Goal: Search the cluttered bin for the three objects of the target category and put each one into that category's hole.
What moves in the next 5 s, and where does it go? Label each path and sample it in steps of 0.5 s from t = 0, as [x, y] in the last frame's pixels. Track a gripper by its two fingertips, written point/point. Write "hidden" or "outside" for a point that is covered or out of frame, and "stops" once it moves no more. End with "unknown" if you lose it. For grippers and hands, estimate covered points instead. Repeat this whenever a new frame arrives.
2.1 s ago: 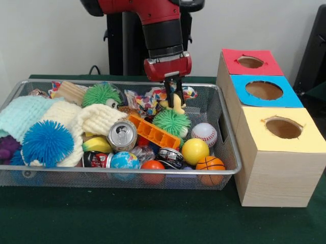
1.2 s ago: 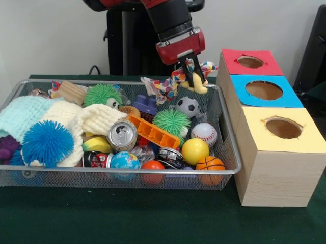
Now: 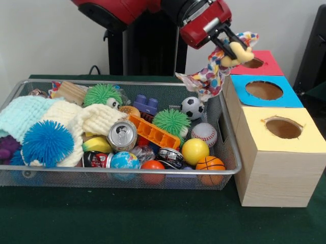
yellow plush duck: [238, 55] [210, 81] [177, 92] [149, 103] [141, 121] [143, 124] stops
colorful polka-dot cloth: [217, 67] [188, 86] [165, 94] [146, 98] [135, 95] [140, 96] [147, 96] [157, 97] stops
gripper: [239, 55]/[238, 56] [210, 81]/[209, 82] [181, 91]/[180, 92] [146, 101]/[145, 101] [140, 105]/[125, 109] [134, 107]/[134, 107] [134, 105]/[134, 105] [130, 94]/[130, 94] [152, 104]/[152, 105] [170, 106]/[152, 112] [171, 107]/[153, 113]

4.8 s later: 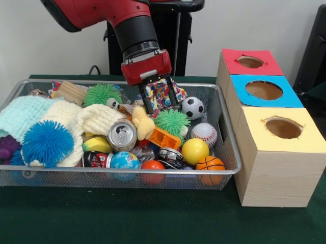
gripper: [171, 107]/[153, 113] [171, 107]/[153, 113] [168, 106]/[149, 111] [156, 101]/[137, 106] [156, 103]/[137, 108] [160, 107]/[141, 113] [161, 110]/[143, 115] [163, 111]/[145, 116] [160, 113]/[141, 118] [153, 116]/[134, 119] [148, 119]/[129, 122]

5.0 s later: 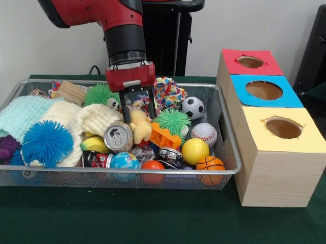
yellow plush duck: [141, 126] [141, 127] [140, 127] [135, 121] [131, 103] [159, 77] [227, 50] [250, 37] [235, 35] [239, 28] [243, 31]
gripper: [148, 119]/[129, 122] [142, 121]/[134, 122] [136, 121]/[136, 121] [129, 113]/[129, 113] [123, 91]/[123, 91] [163, 60]/[163, 60] [234, 35]/[234, 35] [252, 24]/[252, 24] [228, 24]/[228, 24] [237, 14]/[237, 14] [242, 19]/[242, 19]

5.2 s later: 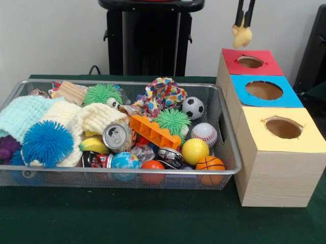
yellow plush duck: [242, 35] [237, 52] [245, 56] [250, 54] [251, 55] [253, 59] hidden hidden hidden hidden hidden
gripper: [238, 26]/[238, 26] [234, 45]/[234, 45] [244, 46]/[244, 46] [248, 44]/[248, 44] [256, 45]/[240, 43] [252, 42]/[236, 40] [242, 43]/[226, 41] [200, 55]/[183, 52] [178, 70]/[161, 67] [164, 87]/[147, 84] [148, 101]/[131, 98]

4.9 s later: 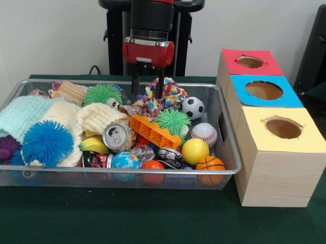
colorful polka-dot cloth: [159, 98] [159, 98] [159, 98] [159, 98] [159, 98] [159, 98] [159, 98] [159, 97] [160, 97] [162, 96] [169, 95]
long orange building block: [155, 132] [155, 132] [155, 132] [155, 132] [155, 132] [155, 132] [155, 132] [156, 132] [159, 131] [160, 130] [164, 114]
crushed silver can: [118, 137] [118, 137] [116, 140] [111, 142] [110, 143] [110, 143] [111, 144] [114, 143] [121, 140] [108, 138] [108, 138]
green spiky ball with eyes: [172, 125] [172, 125] [172, 125] [172, 125] [172, 125] [172, 125] [172, 125] [172, 124] [173, 124] [174, 123] [180, 122]
gripper: [152, 98]/[134, 95] [142, 112]/[124, 110] [131, 126]/[113, 124] [114, 133]/[97, 131] [113, 133]/[95, 131] [113, 133]/[95, 132] [115, 134]/[97, 133] [116, 135]/[98, 135] [125, 131]/[108, 132] [158, 119]/[142, 123] [198, 102]/[183, 107]

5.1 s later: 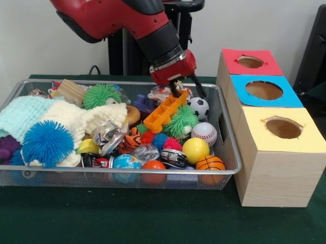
colorful polka-dot cloth: [170, 95] [164, 90] [160, 105] [160, 105] [160, 105] [160, 107] stops
long orange building block: [165, 111] [165, 99] [149, 87] [140, 85] [135, 76] [142, 84] [143, 95] [140, 96] stops
gripper: [201, 98]/[186, 104] [200, 86]/[183, 91] [186, 79]/[167, 84] [176, 79]/[157, 83] [168, 78]/[149, 79] [167, 60]/[150, 56] [139, 55]/[122, 49] [117, 63]/[99, 57] [118, 78]/[99, 74] [145, 82]/[125, 81] [158, 88]/[138, 86]

